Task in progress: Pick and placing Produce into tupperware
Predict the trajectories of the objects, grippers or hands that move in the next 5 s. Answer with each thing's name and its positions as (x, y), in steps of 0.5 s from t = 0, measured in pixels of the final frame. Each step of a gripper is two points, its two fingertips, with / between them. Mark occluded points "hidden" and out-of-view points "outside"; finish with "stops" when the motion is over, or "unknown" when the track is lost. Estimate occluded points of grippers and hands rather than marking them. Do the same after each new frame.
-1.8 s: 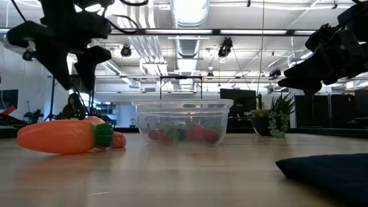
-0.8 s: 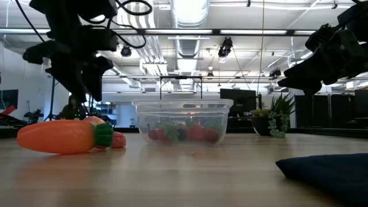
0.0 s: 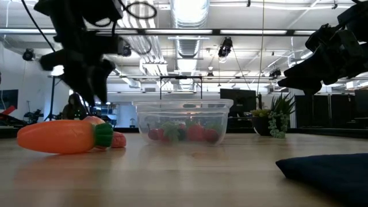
toy peach: (92, 129) (92, 129) (92, 129) (91, 128) (89, 128) (96, 119) (129, 94) (172, 78) (174, 116) (170, 120) (170, 121)
robot's left gripper: (107, 99)/(98, 102) (117, 70)/(114, 68) (100, 100)/(80, 103) (104, 116)/(81, 122) (100, 130)/(78, 138) (102, 128)/(86, 135) (147, 72)/(137, 77) (180, 80)/(174, 85) (176, 79)/(172, 84) (107, 94)/(90, 100) (58, 108)/(55, 108)

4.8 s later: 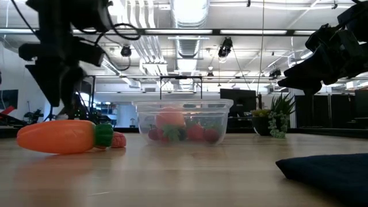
red toy strawberry: hidden hidden hidden hidden hidden (84, 117) (147, 83) (180, 111) (185, 121) (185, 123) hidden
robot's left gripper: (70, 104)/(59, 104) (65, 114)/(68, 114) (57, 135)/(57, 140) (69, 134)/(70, 136) (66, 136)/(66, 138) (77, 127)/(77, 127) (159, 75)/(158, 70) (169, 91)/(167, 86) (119, 93)/(104, 89) (106, 110)/(91, 104) (107, 123)/(96, 118)

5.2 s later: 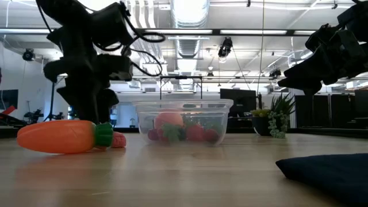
red toy strawberry: hidden hidden (121, 105) (149, 86) (184, 96) (214, 122) stops
robot's left gripper: (108, 132)/(97, 128) (109, 137)/(101, 138) (120, 118)/(116, 118) (156, 66)/(154, 65) (180, 85)/(179, 84) (126, 85)/(128, 77) (100, 88)/(107, 78) (116, 112)/(131, 105) (104, 128)/(118, 128) (110, 131)/(124, 131) (108, 140)/(122, 141)

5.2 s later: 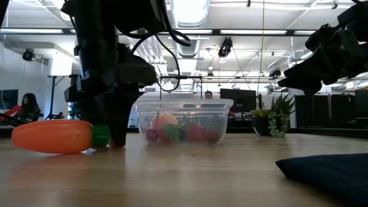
small pink textured toy produce: (115, 140) (119, 140) (148, 96) (178, 100) (186, 127) (186, 135) stops
orange toy carrot: (60, 137) (59, 137) (59, 137) (59, 137) (59, 137) (59, 137) (59, 137) (59, 137) (59, 137) (71, 127) (127, 87)
robot's left gripper: (108, 141)/(119, 143) (120, 141)/(126, 141) (138, 104)/(143, 101) (180, 82)/(187, 78) (154, 86)/(164, 74) (63, 83)/(78, 73) (49, 95)/(65, 80) (51, 123)/(67, 118) (52, 141)/(64, 144) (68, 139)/(76, 141) (137, 82)/(147, 75)

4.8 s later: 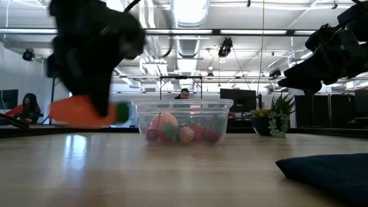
orange toy carrot: (89, 112) (184, 51) (198, 101) (204, 121) stops
robot's left gripper: (95, 116)/(103, 113) (182, 57)/(191, 50) (195, 64)/(213, 50) outside (156, 5)/outside (125, 19)/outside (115, 26)/(107, 2) (105, 47)/(96, 24) (98, 70)/(90, 51) (98, 79)/(91, 61) (98, 85)/(91, 68)

